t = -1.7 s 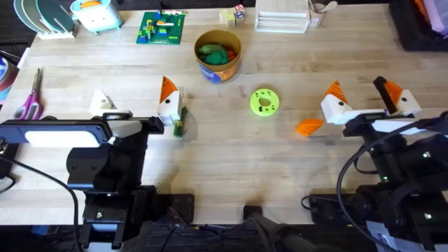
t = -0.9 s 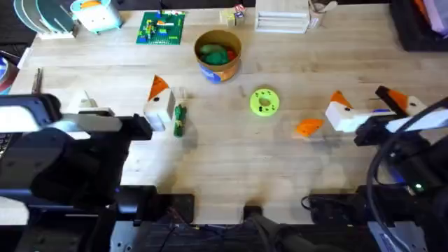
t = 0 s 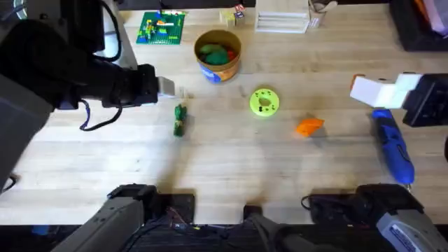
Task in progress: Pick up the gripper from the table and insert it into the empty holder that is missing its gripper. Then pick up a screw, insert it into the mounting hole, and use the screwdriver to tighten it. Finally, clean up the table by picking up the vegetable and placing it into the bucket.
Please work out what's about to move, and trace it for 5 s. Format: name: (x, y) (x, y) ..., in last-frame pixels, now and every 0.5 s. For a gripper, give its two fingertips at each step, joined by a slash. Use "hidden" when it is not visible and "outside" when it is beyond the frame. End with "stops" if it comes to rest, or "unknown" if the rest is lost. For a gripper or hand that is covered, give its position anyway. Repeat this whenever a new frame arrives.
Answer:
left gripper: (120, 78)/(170, 84) (146, 65)/(199, 69) (172, 52)/(228, 55) (197, 39)/(256, 40) (187, 56)/(249, 70) (177, 73)/(243, 100) (177, 84)/(240, 116) (183, 90)/(241, 122) (187, 92)/(244, 127) (202, 100)/(251, 147) (215, 109)/(257, 166)
right gripper: (356, 76)/(392, 81) (355, 76)/(392, 82) (355, 77)/(391, 83) (355, 78)/(391, 83) (355, 78)/(391, 83) (355, 78)/(391, 83) (355, 78)/(391, 83) (355, 78)/(391, 83) (355, 78)/(391, 83) (344, 93)/(377, 94) (320, 119)/(348, 110)

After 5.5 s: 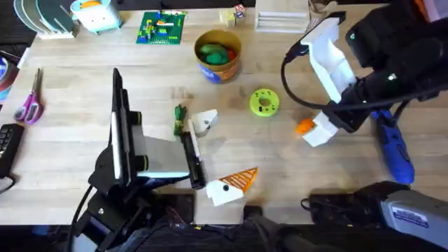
orange gripper finger: (309, 127) (309, 127) (311, 106) (288, 89) (245, 111) (233, 116) (221, 122) (213, 121) stops
left gripper: (216, 110)/(258, 167) (216, 110)/(258, 167) (216, 110)/(258, 167) (216, 110)/(258, 167) (216, 110)/(257, 166) (215, 109)/(257, 164) (213, 109)/(257, 162) (212, 108)/(256, 159) (208, 105)/(254, 153) (217, 109)/(255, 152) (234, 116)/(256, 154)
right gripper: (302, 127)/(327, 111) (300, 130)/(323, 114) (312, 108)/(321, 100) (293, 91)/(302, 88) (251, 110)/(256, 117) (241, 114)/(245, 122) (231, 119)/(235, 127) (222, 116)/(226, 126) (216, 111)/(221, 122) (215, 110)/(222, 120) (217, 103)/(227, 114)

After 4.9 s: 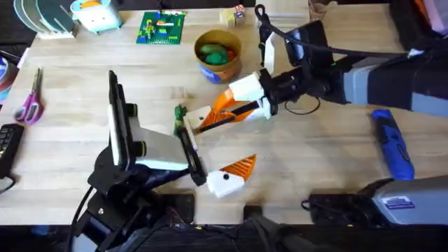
right gripper: (214, 109)/(224, 118) (229, 83)/(238, 99) (251, 86)/(265, 94) (254, 103)/(268, 101) (254, 112)/(265, 106) (257, 111)/(263, 107) (262, 99)/(266, 96) (241, 91)/(244, 89) (201, 91)/(204, 90) (199, 103)/(203, 101) (198, 115)/(201, 113)

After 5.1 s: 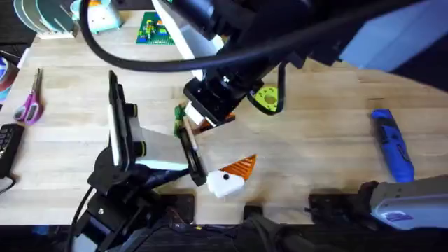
orange gripper finger: (214, 119) (214, 119) (218, 126) (224, 136) stops
left gripper: (234, 116)/(256, 154) (234, 116)/(256, 154) (239, 123)/(251, 146) (244, 132)/(245, 135) stops
right gripper: (197, 118)/(201, 115) (193, 121)/(206, 114) (213, 113)/(235, 96) (242, 100)/(272, 73) (288, 104)/(315, 84) (333, 108)/(359, 96) (365, 105)/(390, 99) (372, 115)/(399, 109) (369, 124)/(400, 119) (368, 126)/(400, 122) (367, 128)/(401, 125)

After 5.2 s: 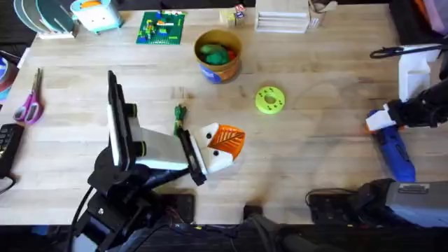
blue electric screwdriver: (393, 147) (392, 147) (398, 132) (363, 75) (313, 25) (241, 45) (206, 59) (196, 63) (197, 64) (199, 67) (205, 57)
right gripper: (366, 129)/(401, 127) (371, 128)/(397, 127) (384, 111)/(407, 109) (361, 54)/(382, 53) (316, 4)/(337, 1) (225, 24)/(250, 3) (182, 48)/(207, 21) (170, 57)/(195, 29) (171, 58)/(196, 29) (174, 60)/(197, 31) (181, 50)/(205, 21)

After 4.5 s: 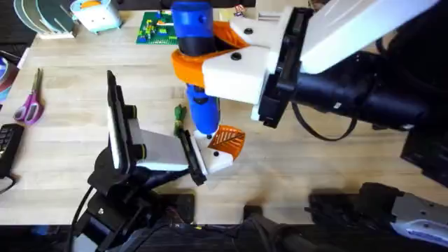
orange gripper finger: (224, 136) (224, 136) (224, 136) (224, 136) (224, 136) (224, 136) (224, 136) (218, 125) (186, 115) (140, 108) hidden
small black screw: (209, 136) (209, 136) (209, 136) (209, 136) (209, 136) (209, 136) (209, 136) (205, 124) hidden hidden hidden
blue electric screwdriver: (199, 67) (205, 57) (212, 48) (282, 38) (327, 45) (322, 63) (312, 60) stops
left gripper: (244, 132)/(245, 135) (245, 133)/(245, 135) (245, 133)/(246, 136) (245, 133)/(245, 135) (244, 132)/(245, 135) (244, 132)/(245, 135) (244, 132)/(245, 135) (239, 122)/(252, 147) (206, 110)/(235, 139) (159, 102)/(200, 113) (152, 98)/(194, 107)
right gripper: (174, 60)/(197, 31) (181, 50)/(205, 21) (188, 41)/(212, 11) (262, 30)/(285, 14) (310, 38)/(328, 28) (306, 66)/(313, 50) (293, 79)/(296, 48) (289, 73)/(305, 32) (286, 55)/(314, 23) (284, 38)/(317, 20) (283, 35)/(317, 20)

